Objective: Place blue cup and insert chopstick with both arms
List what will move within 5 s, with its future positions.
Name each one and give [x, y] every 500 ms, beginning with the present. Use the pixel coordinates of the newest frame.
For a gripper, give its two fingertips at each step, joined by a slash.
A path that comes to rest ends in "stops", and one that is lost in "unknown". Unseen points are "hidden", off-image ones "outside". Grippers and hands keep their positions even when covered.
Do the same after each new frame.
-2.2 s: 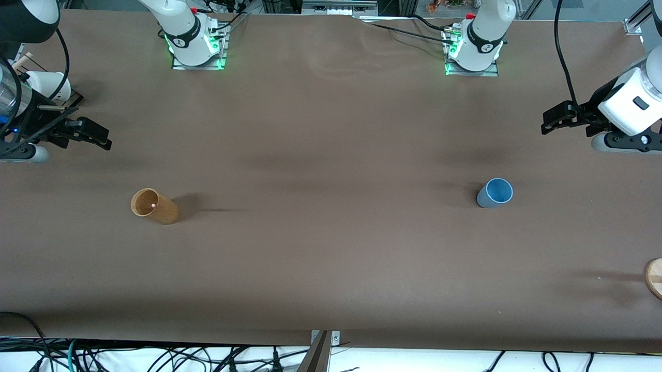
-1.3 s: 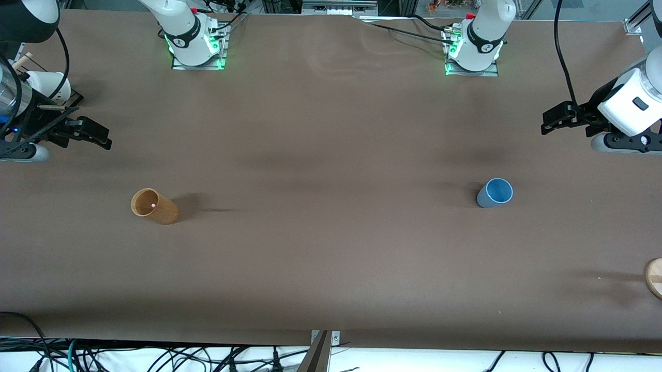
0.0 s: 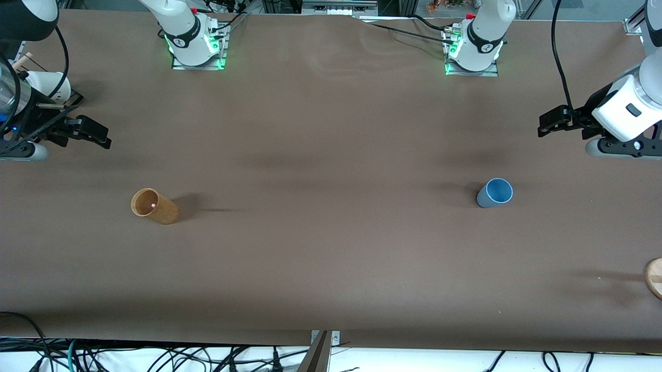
blue cup: [494, 193] [494, 193] [494, 193] [494, 193] [494, 193] [494, 193] [494, 193] [495, 194] [495, 196] [495, 197] [432, 190]
robot's left gripper: [540, 133]/[581, 135] [538, 134]/[578, 137] [529, 145]/[567, 147] [528, 153]/[565, 155] [522, 163]/[556, 164] [511, 181]/[542, 183] [504, 191]/[534, 192] [501, 195]/[529, 196] [503, 197]/[520, 198] [508, 198]/[510, 198] [472, 198]/[473, 198]
robot's right gripper: [68, 143]/[107, 145] [68, 143]/[107, 145] [68, 143]/[107, 145] [68, 143]/[107, 145] [68, 143]/[107, 145] [68, 143]/[107, 145] [69, 143]/[108, 145] [82, 145]/[121, 146] [118, 162]/[155, 161] [125, 186]/[161, 179] [142, 197]/[177, 187]

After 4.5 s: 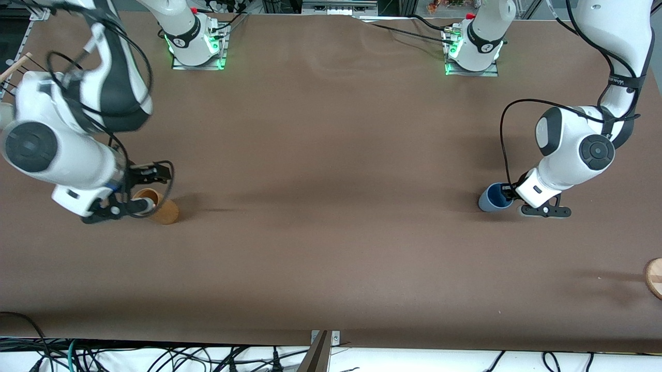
blue cup: [495, 197] [426, 189] [357, 181] [321, 180] [295, 181] stops
robot's left gripper: [507, 199]/[509, 199] [464, 197]/[466, 197] [372, 177]/[374, 177] [323, 176]/[325, 176] [307, 176]/[309, 176] [303, 178]/[308, 178] [303, 188]/[327, 183] [382, 184]/[420, 182] [496, 168]/[536, 170] [532, 139]/[572, 140] [549, 135]/[589, 138]
robot's right gripper: [126, 188]/[162, 180] [142, 197]/[177, 187] [138, 205]/[171, 193] [140, 205]/[169, 195] [145, 208]/[168, 200] [149, 208]/[163, 203] [149, 207]/[157, 204] [150, 206]/[154, 205] [150, 206]/[154, 205] [142, 205]/[146, 204] [136, 195]/[140, 193]

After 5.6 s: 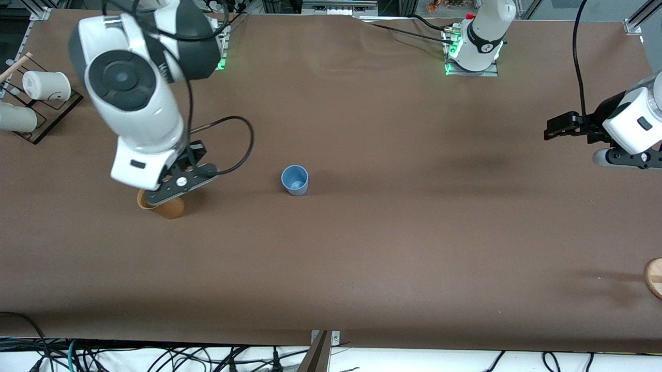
pink chopstick: hidden hidden [285, 183] [292, 186] hidden [295, 189] stops
robot's right gripper: [176, 174]/[181, 172] [249, 162]/[254, 161] [277, 174]/[281, 173] [286, 174]/[291, 173] [283, 173]/[287, 172] [281, 172]/[286, 171] [265, 177]/[294, 168] [221, 174]/[258, 168] [163, 179]/[202, 175] [99, 174]/[137, 176] [69, 149]/[106, 152]

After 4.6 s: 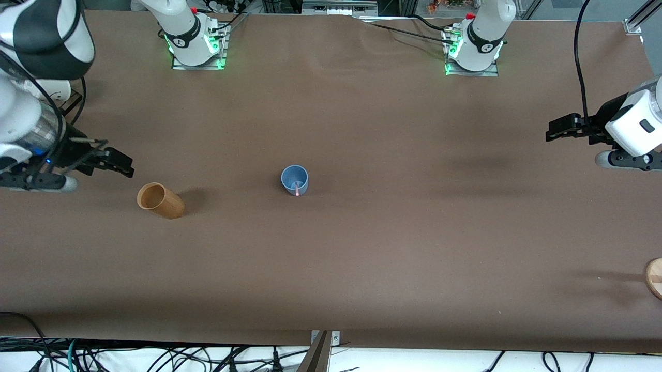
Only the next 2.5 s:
robot's right gripper: [93, 171]/[130, 173] [65, 142]/[103, 145] [61, 137]/[100, 137] stops

